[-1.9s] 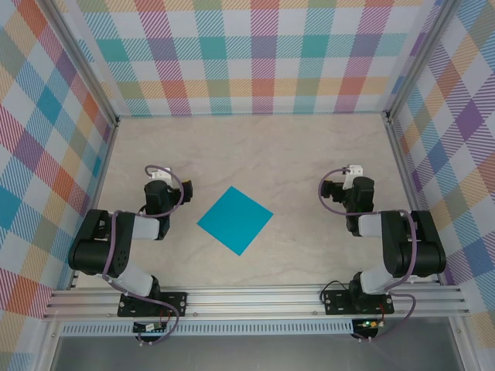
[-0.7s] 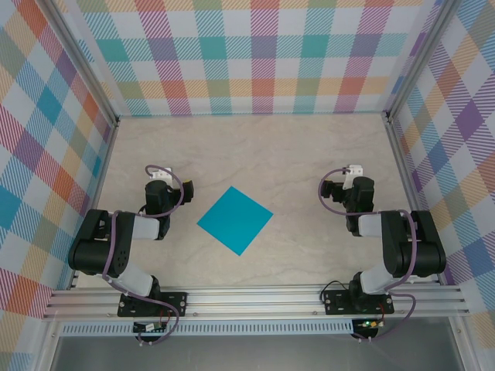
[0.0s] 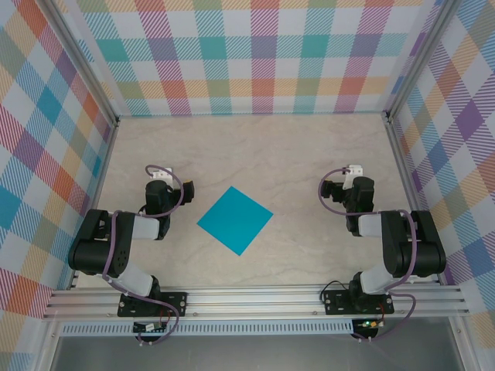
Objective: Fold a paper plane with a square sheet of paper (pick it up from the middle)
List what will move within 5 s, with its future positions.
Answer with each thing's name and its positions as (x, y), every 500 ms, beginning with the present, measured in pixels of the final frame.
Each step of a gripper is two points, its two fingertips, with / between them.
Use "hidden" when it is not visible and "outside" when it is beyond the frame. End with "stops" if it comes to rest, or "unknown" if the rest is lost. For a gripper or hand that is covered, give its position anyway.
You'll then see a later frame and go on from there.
teal square sheet of paper: (235, 220) (235, 220) (235, 220) (235, 220) (235, 220) (235, 220) (236, 220) (241, 218) (245, 216) stops
robot's left gripper: (161, 183)/(187, 182) (149, 171)/(177, 167) (134, 179)/(160, 165) (146, 196)/(169, 181) (157, 206)/(179, 192) (156, 210)/(178, 197) (155, 212)/(178, 198) (160, 210)/(183, 197) (165, 209)/(187, 196) (164, 208)/(186, 195) (160, 206)/(183, 193)
robot's right gripper: (326, 179)/(352, 179) (327, 160)/(352, 163) (310, 169)/(327, 180) (267, 198)/(285, 208) (247, 219)/(269, 226) (216, 224)/(239, 230) (211, 234)/(235, 238) (229, 237)/(252, 236) (238, 225)/(261, 224) (227, 231)/(250, 233) (238, 232)/(260, 232)

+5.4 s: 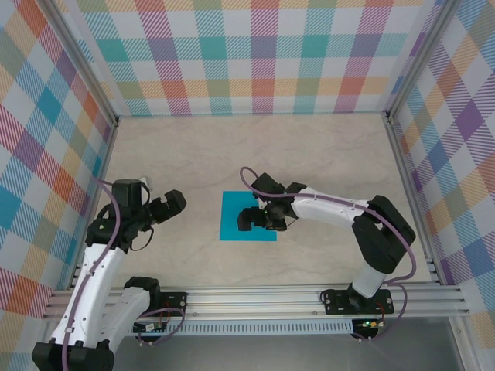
robot's left gripper: (157, 212)/(181, 200) (154, 216)/(177, 202) (167, 216)/(187, 201) (177, 221)/(194, 206) (183, 218)/(201, 204) (177, 210)/(197, 196) (177, 213)/(198, 201) stops
robot's right gripper: (243, 228)/(267, 228) (235, 215)/(258, 216) (241, 210)/(263, 213) (244, 210)/(267, 212) (251, 204)/(277, 204) (252, 200)/(280, 201) (245, 208)/(272, 209) (236, 209)/(263, 211) (236, 212)/(262, 214) stops

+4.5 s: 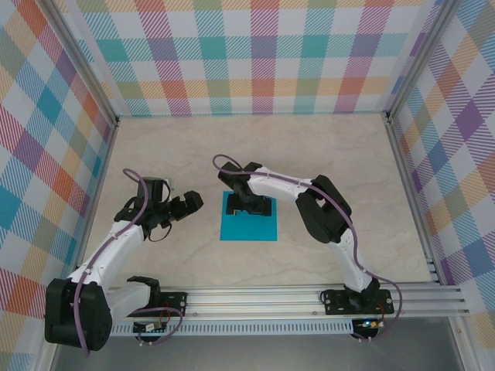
teal square sheet of paper: (249, 216) (249, 216) (248, 216) (244, 211) (239, 206) (234, 202) (242, 212) (248, 216) (252, 217) stops
robot's left gripper: (179, 214)/(200, 202) (179, 213)/(200, 202) (179, 215)/(200, 203) (179, 214)/(200, 202) (179, 212)/(200, 201) (182, 211)/(202, 198) (196, 212)/(215, 200) (200, 214)/(219, 203) (224, 216)/(239, 209) (238, 215)/(248, 210) (243, 217)/(250, 213)
robot's right gripper: (236, 214)/(262, 215) (238, 214)/(261, 215) (239, 214)/(260, 215) (243, 214)/(255, 214) (243, 210)/(250, 210) (238, 199)/(243, 202) (248, 211)/(257, 216) (257, 213)/(271, 219) (261, 214)/(275, 219) (263, 218)/(277, 223) (265, 217)/(279, 223)

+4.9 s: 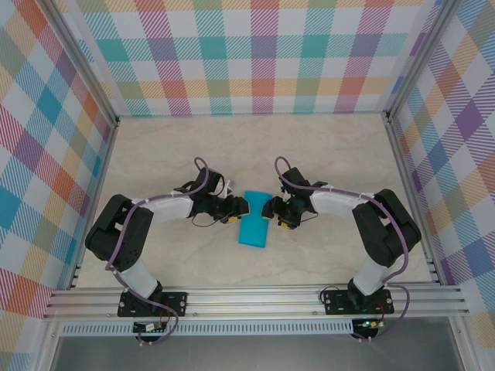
robot's left gripper: (242, 217)/(250, 213) (246, 214)/(248, 213) (248, 213)/(248, 213) (247, 214)/(248, 214) (248, 214)/(248, 213) (240, 214)/(249, 211) (221, 201)/(234, 198) (218, 206)/(231, 202) (218, 206)/(231, 202) (219, 206)/(231, 202) (225, 209)/(230, 207)

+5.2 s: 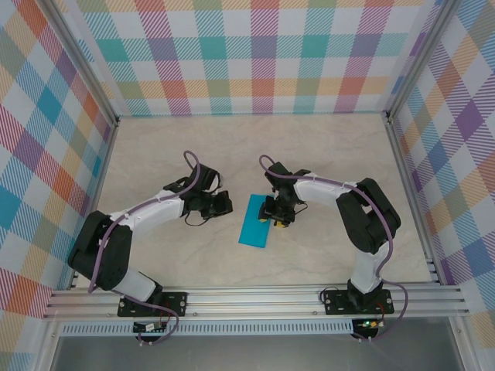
robot's left gripper: (231, 210)/(231, 210) (234, 210)/(234, 210) (239, 210)/(239, 210) (249, 212)/(249, 212) (251, 214)/(251, 214) stops
robot's right gripper: (263, 221)/(274, 225) (262, 221)/(275, 225) (262, 221)/(275, 225) (262, 221)/(275, 225) (262, 221)/(275, 225) (262, 221)/(275, 225) (268, 209)/(275, 212) (260, 213)/(260, 213) (262, 221)/(262, 221) (266, 228)/(266, 229) (262, 226)/(262, 226)

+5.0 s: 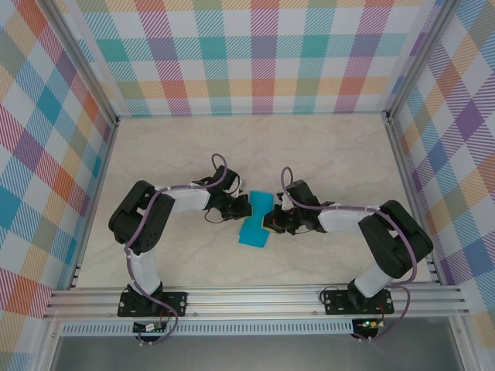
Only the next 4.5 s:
robot's right gripper: (262, 226)/(262, 226) (265, 236)/(265, 236) (261, 237)/(261, 237) (263, 241)/(263, 241) (261, 246)/(261, 246) (261, 231)/(261, 231) (265, 222)/(265, 222) (265, 227)/(265, 227) (262, 216)/(263, 216) (264, 219)/(264, 219)

